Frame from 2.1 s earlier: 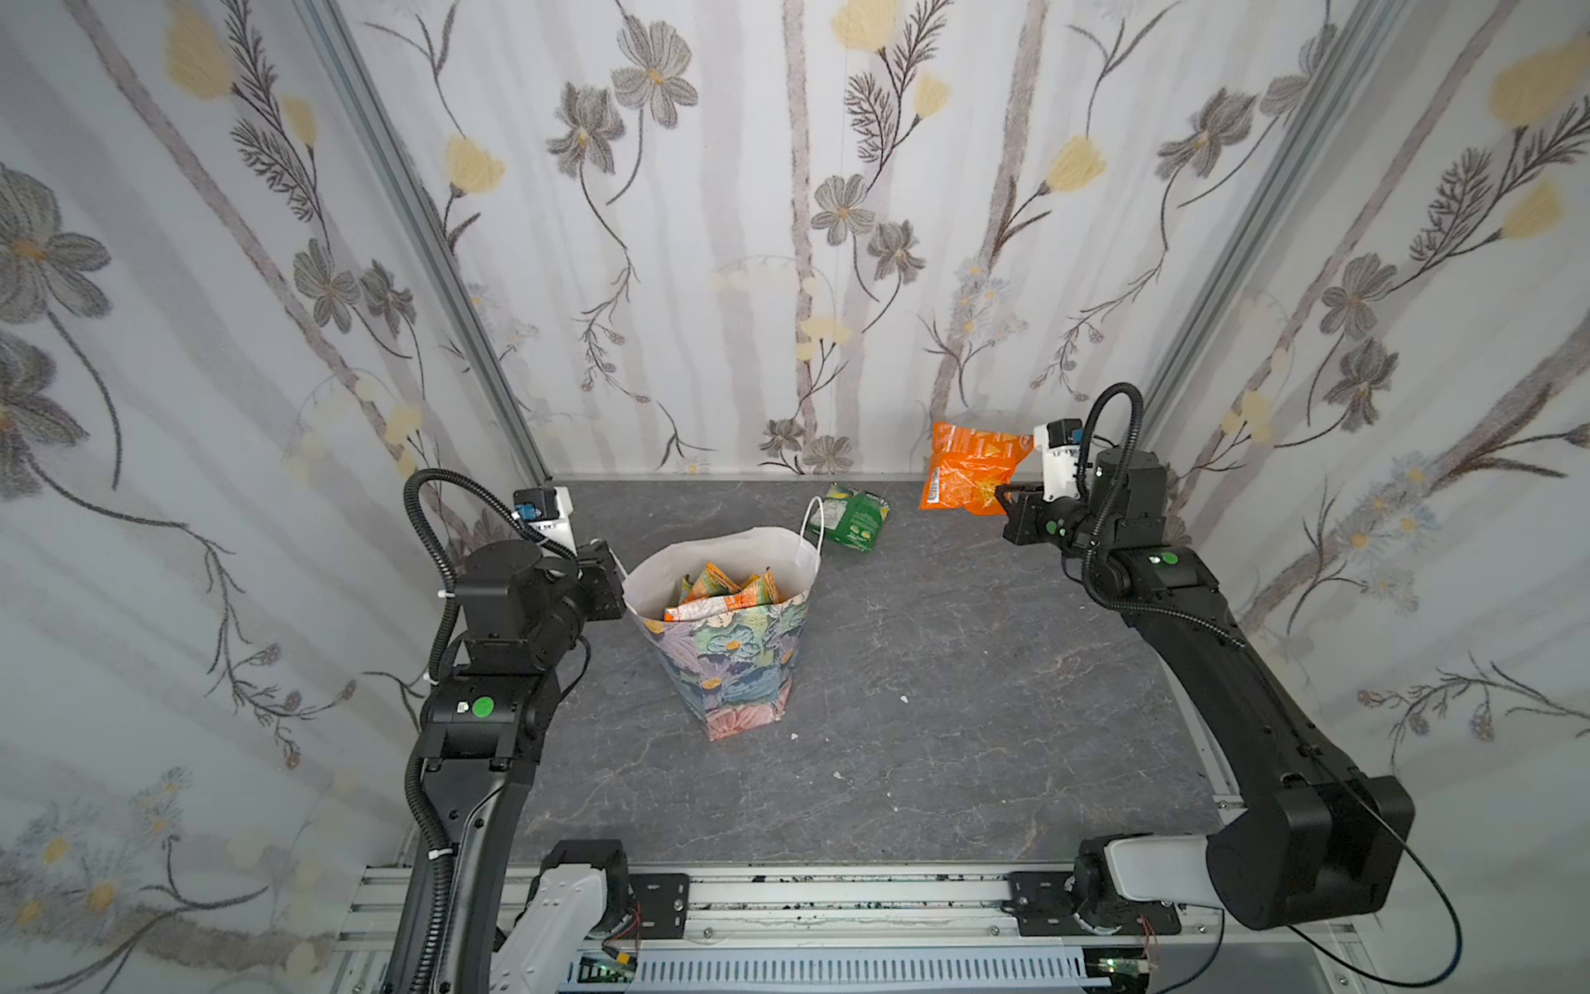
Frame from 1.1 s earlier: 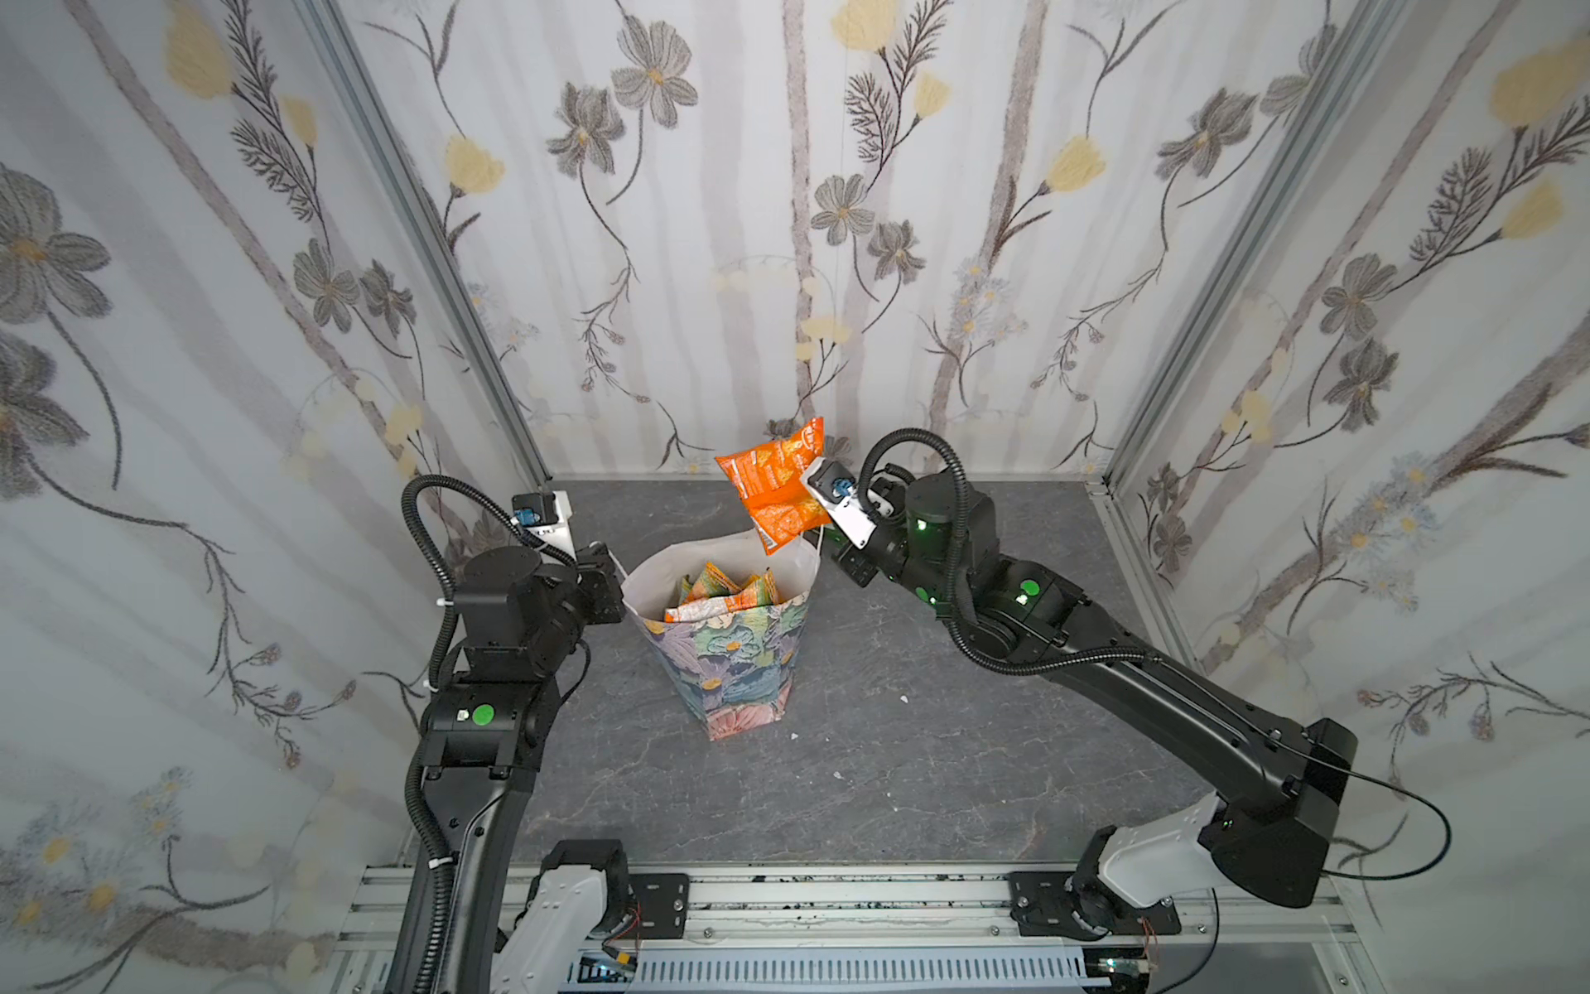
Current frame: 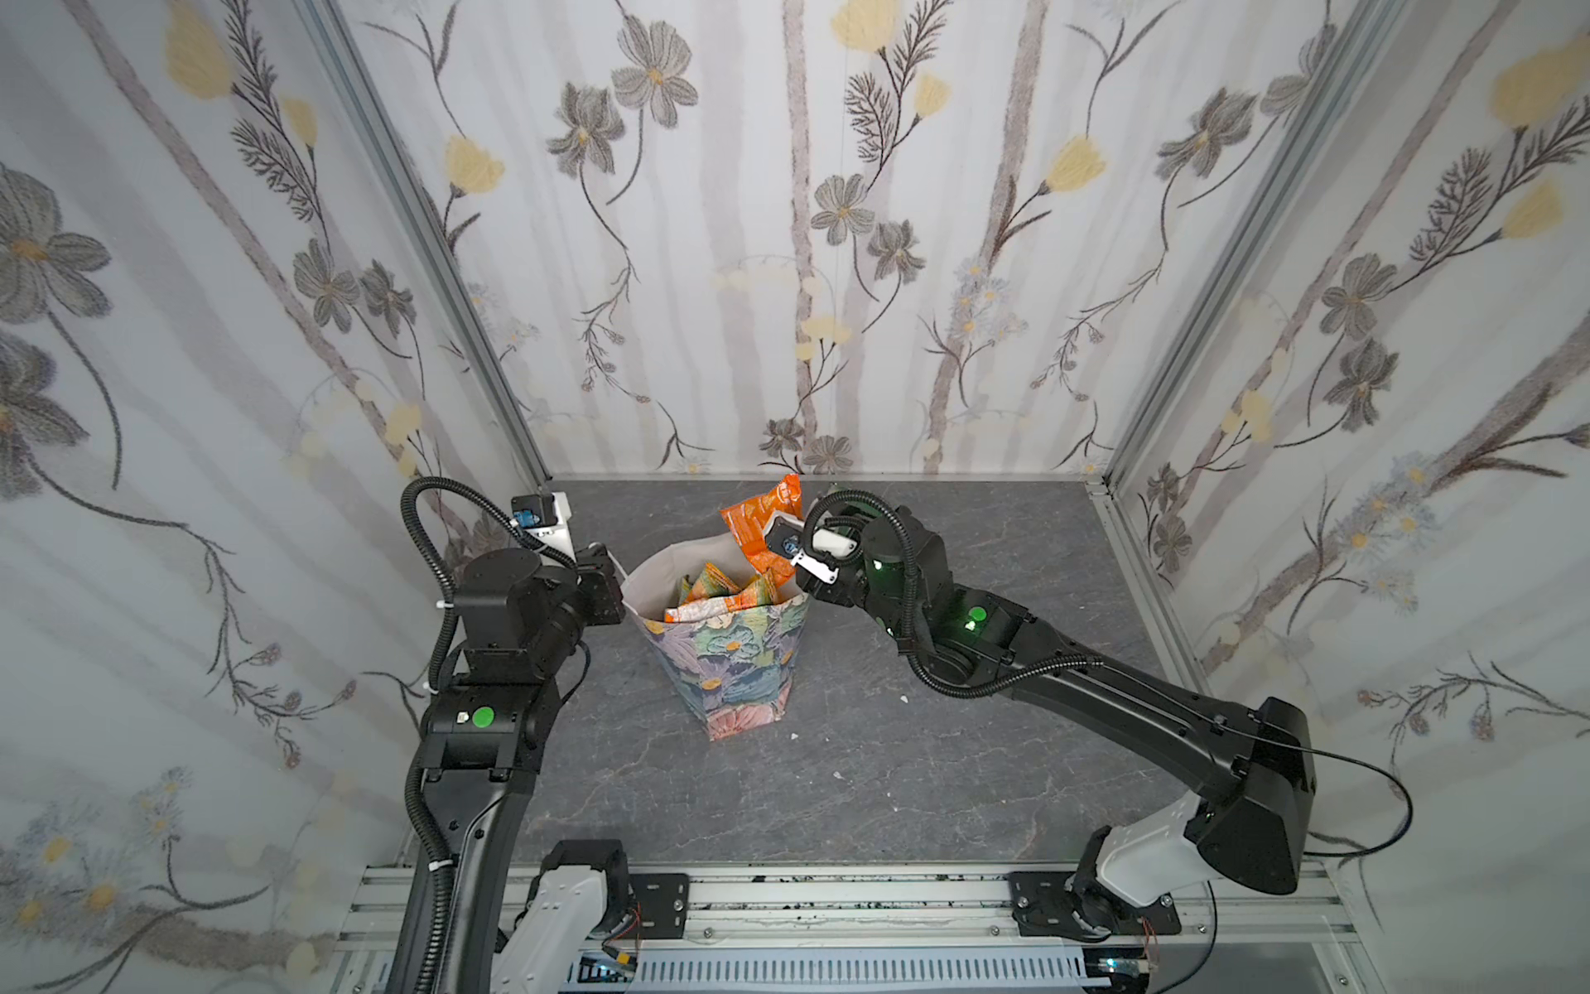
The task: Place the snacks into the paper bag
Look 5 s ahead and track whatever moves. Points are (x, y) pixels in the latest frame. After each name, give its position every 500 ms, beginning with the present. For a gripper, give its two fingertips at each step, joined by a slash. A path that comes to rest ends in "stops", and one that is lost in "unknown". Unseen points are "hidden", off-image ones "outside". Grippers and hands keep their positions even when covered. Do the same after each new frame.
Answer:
orange snack packet: (770, 534) (759, 553) (750, 547) (748, 544) (737, 552) (743, 562) (739, 563) (733, 571) (731, 585) (746, 571) (750, 569)
robot's right gripper: (795, 544)/(820, 501) (764, 533)/(793, 480) (746, 571)/(766, 527) (763, 535)/(763, 534) (744, 546)/(745, 545) (734, 540)/(753, 498) (753, 550)/(762, 534) (738, 553)/(739, 552) (739, 570)/(740, 569) (720, 530)/(736, 502) (802, 488)/(828, 462)

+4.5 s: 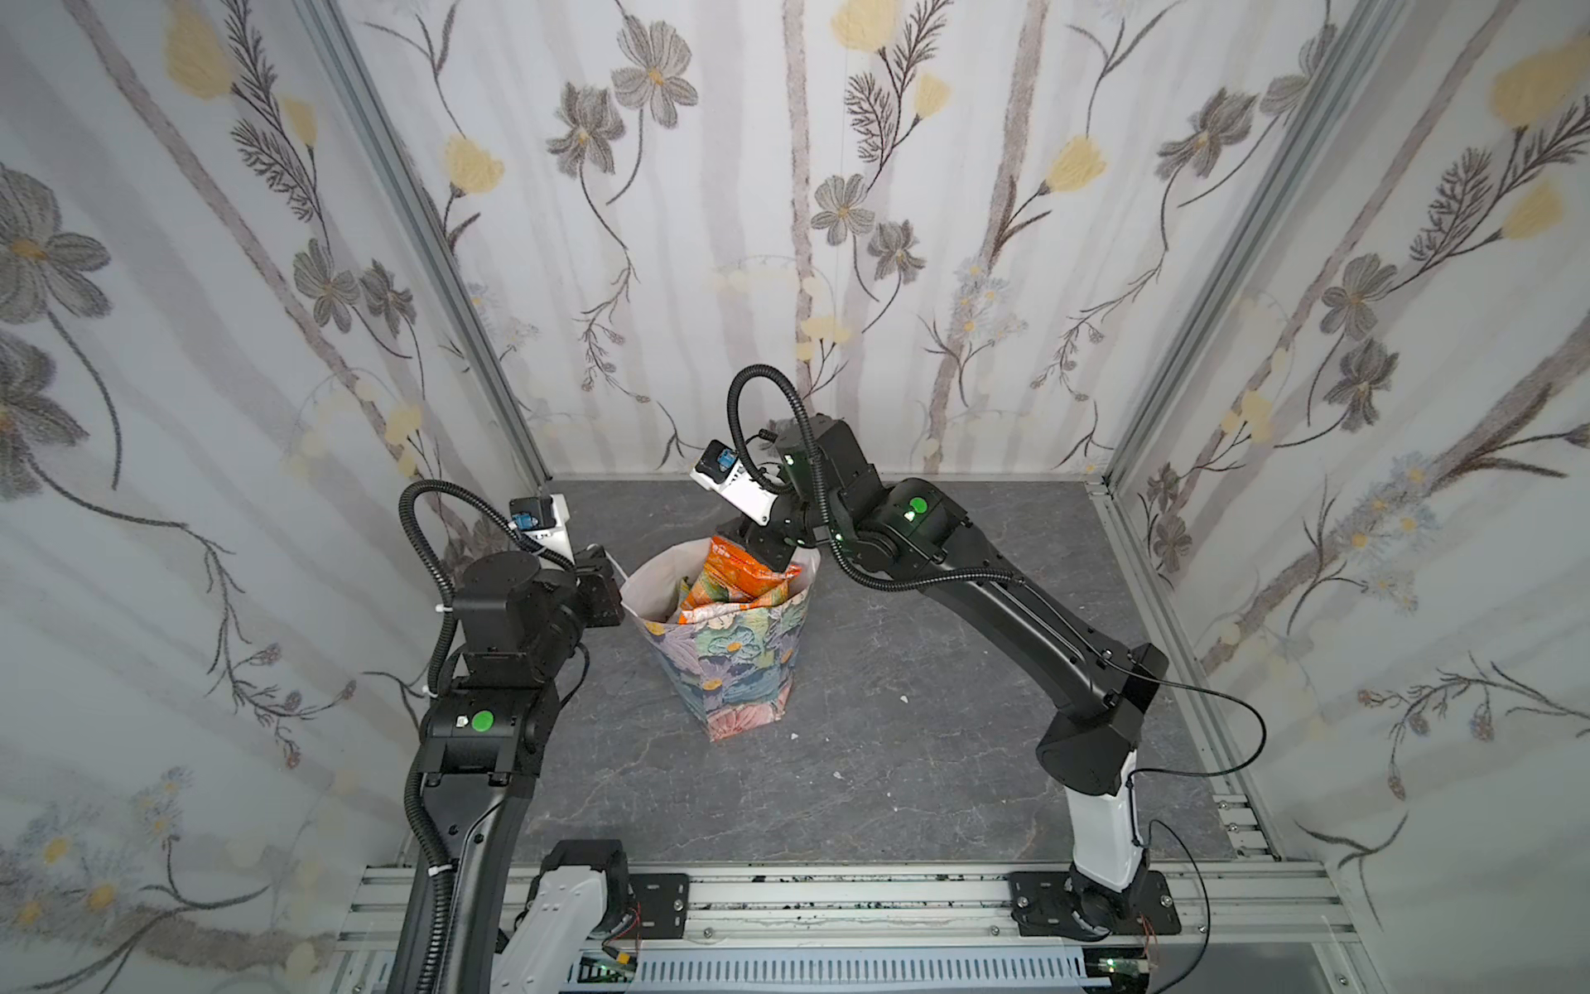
robot's right gripper: (720, 531)/(734, 505) (793, 490)/(818, 464) (886, 478)/(920, 462) (879, 527)/(910, 510) (850, 548)/(874, 526) (848, 546)/(874, 522) (845, 556)/(872, 530) (853, 553)/(869, 536) (859, 544)/(860, 543) (852, 515)/(853, 515) (852, 494)/(853, 493)

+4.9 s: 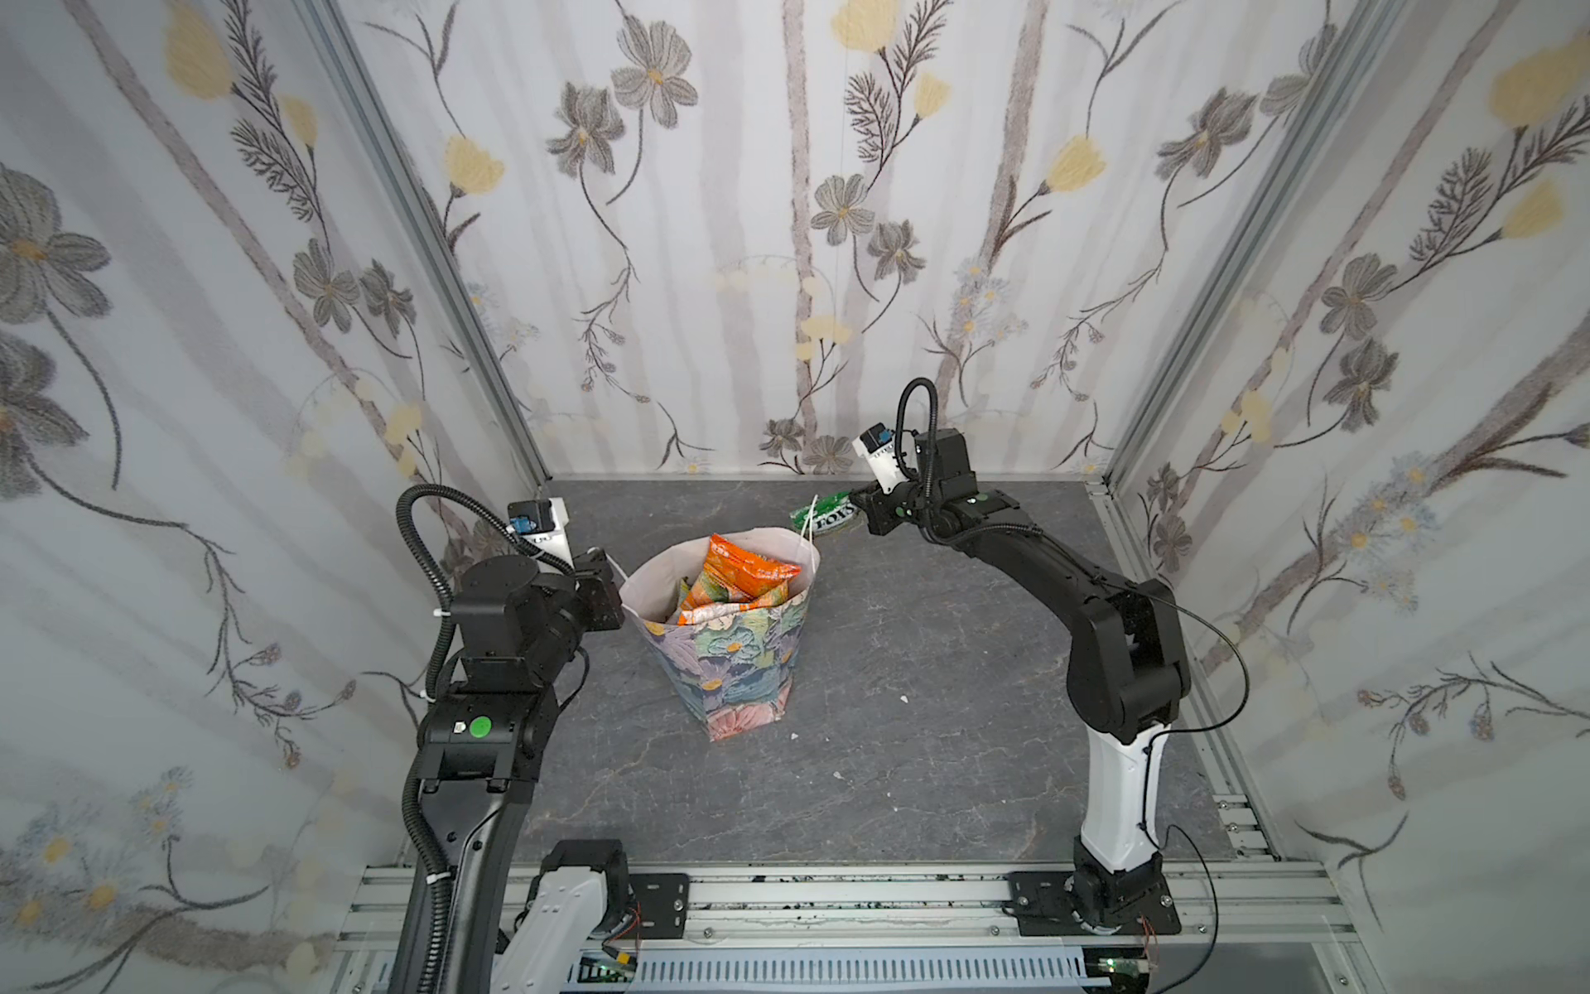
green snack packet: (825, 512) (835, 492) (850, 452) (830, 417) (740, 477) (708, 537) (696, 563) (700, 581) (688, 569) (699, 569) (712, 579)
robot's right gripper: (851, 496)/(852, 496) (863, 469)/(864, 468) (878, 422)/(878, 421) (857, 375)/(858, 374) (766, 420)/(767, 419) (715, 482)/(715, 481) (688, 510)/(688, 509) (690, 538)/(690, 537) (685, 506)/(685, 505) (711, 519)/(711, 518) (743, 535)/(751, 508)

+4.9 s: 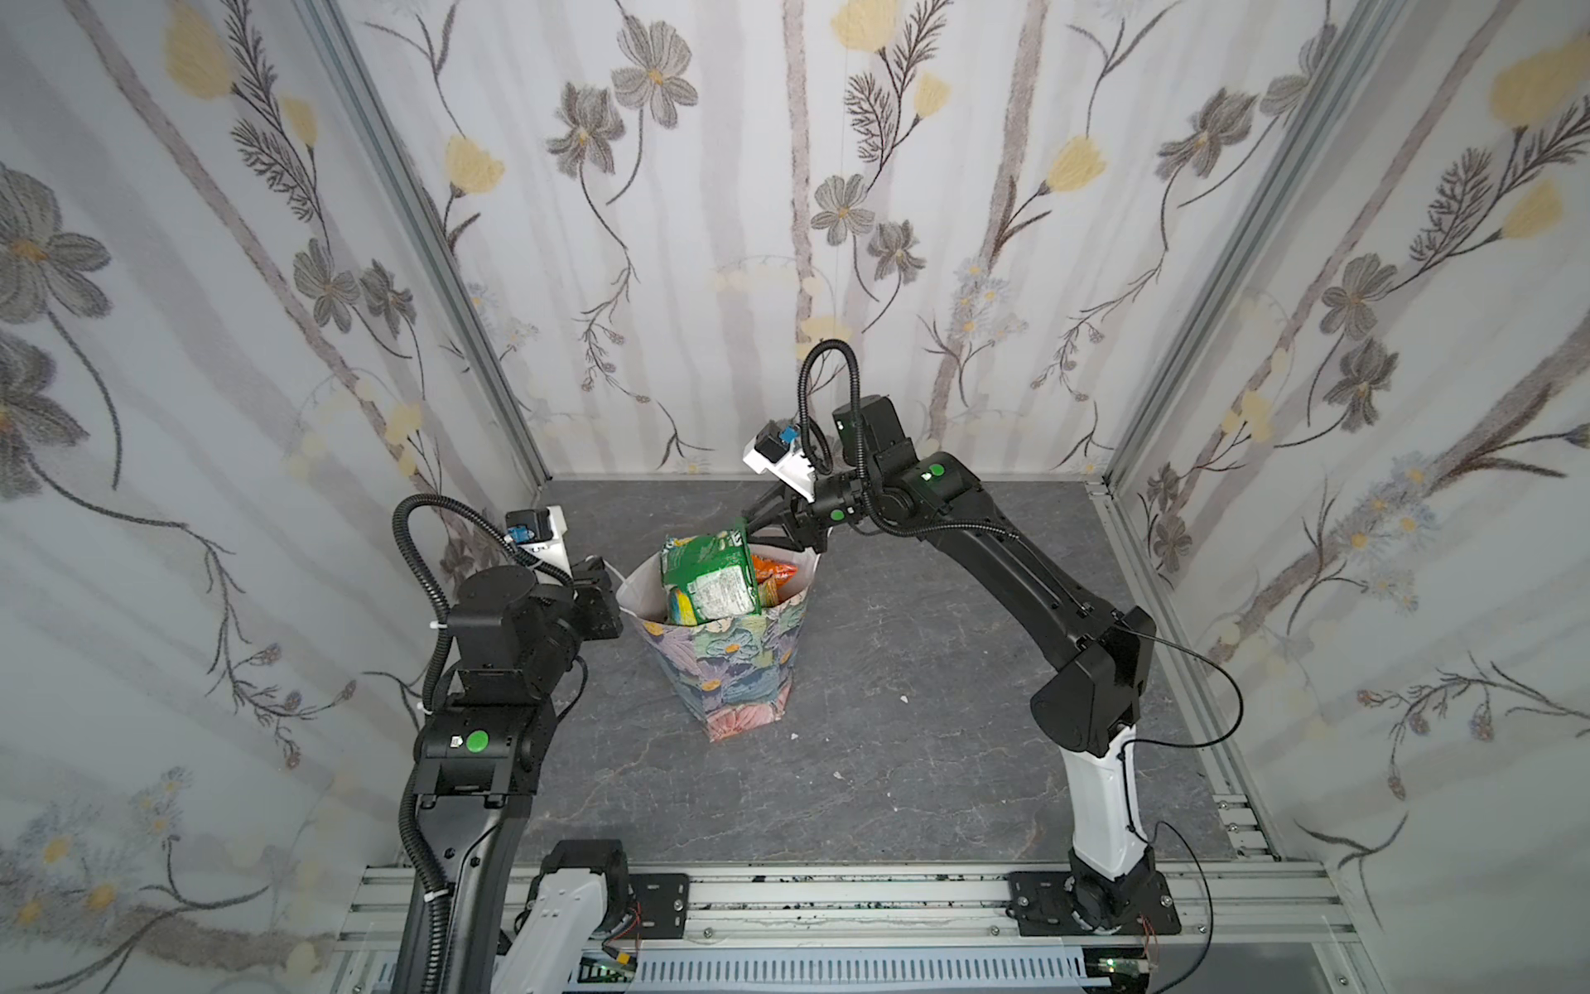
robot's right gripper: (740, 538)/(744, 521) (748, 483)/(767, 454) (706, 530)/(724, 497) (700, 568)/(716, 535) (714, 571)/(719, 559) (716, 608)/(719, 600) (693, 550)/(708, 521) (681, 572)/(685, 565) (671, 568)/(684, 544) (794, 529)/(836, 496) (799, 521)/(845, 503)

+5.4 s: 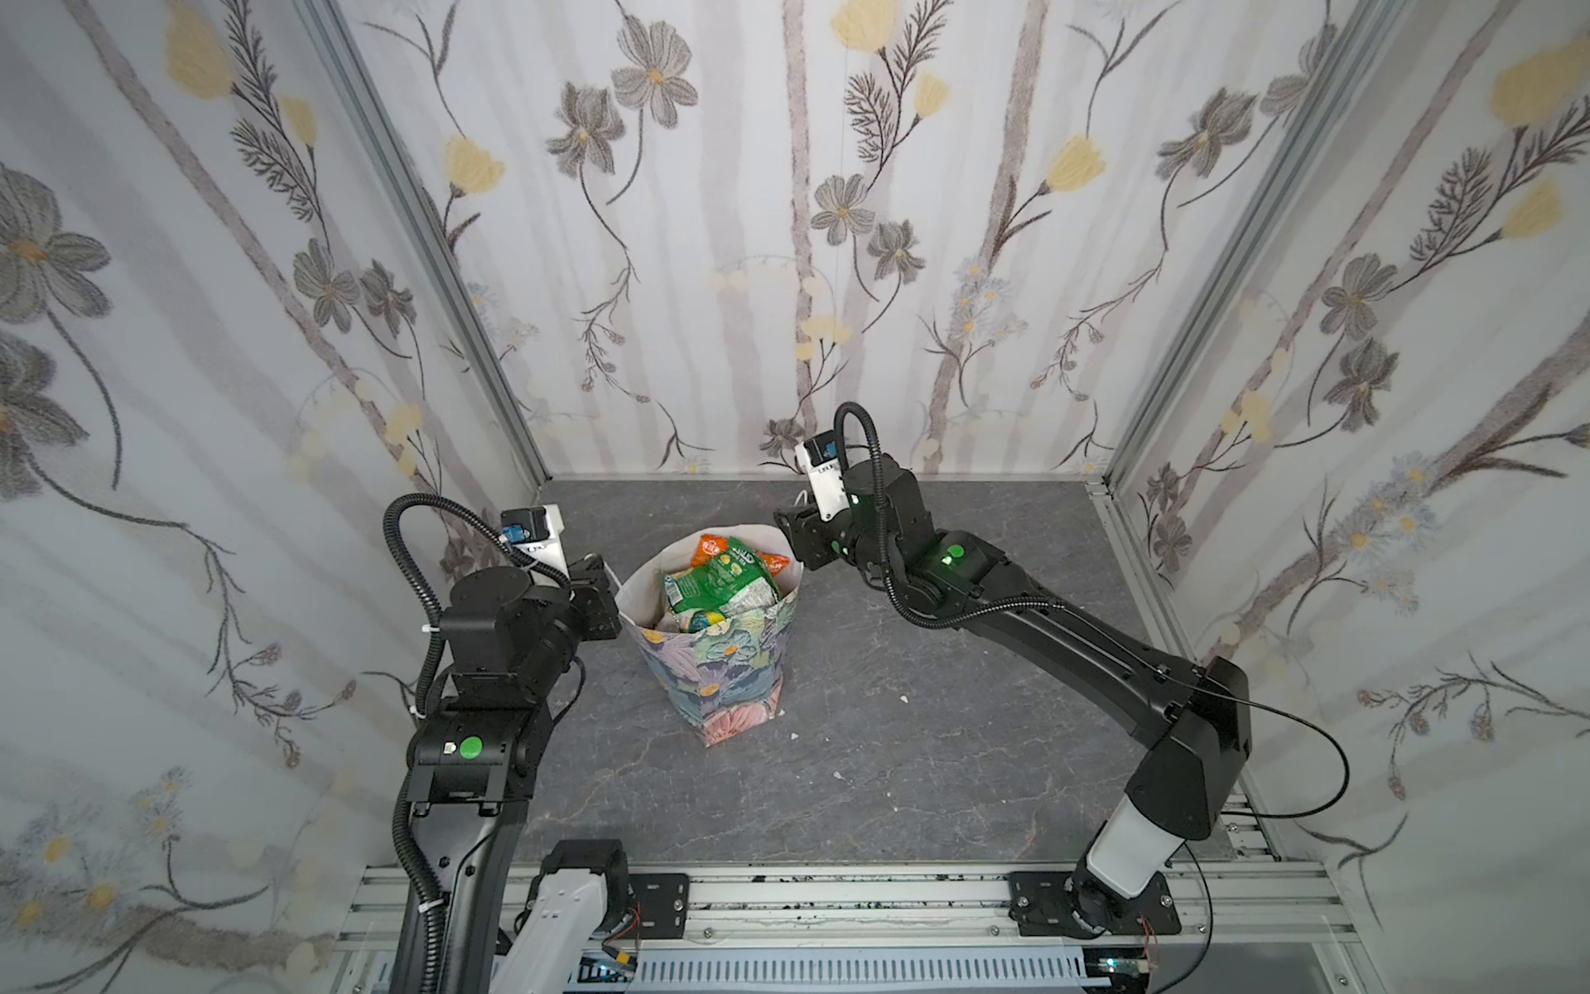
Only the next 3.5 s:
orange snack packet: (738, 559) (740, 553) (817, 505) (861, 490) (871, 504) stops
green snack packet: (718, 584) (720, 578) (800, 535) (843, 519) (849, 527) stops
floral paper bag: (715, 631) (720, 625) (795, 566) (835, 546) (839, 560) stops
robot's left gripper: (595, 560)/(597, 559) (607, 546)/(609, 546) (711, 471)/(712, 471) (760, 460)/(762, 461) (771, 457)/(776, 458) (689, 431)/(758, 433) (520, 610)/(585, 578) (551, 637)/(607, 607)
robot's right gripper: (778, 514)/(809, 500) (803, 492)/(804, 491) (866, 441)/(867, 440) (912, 471)/(913, 470) (914, 480)/(920, 477) (927, 447)/(961, 438) (1061, 561)/(1121, 579) (1063, 626)/(1126, 649)

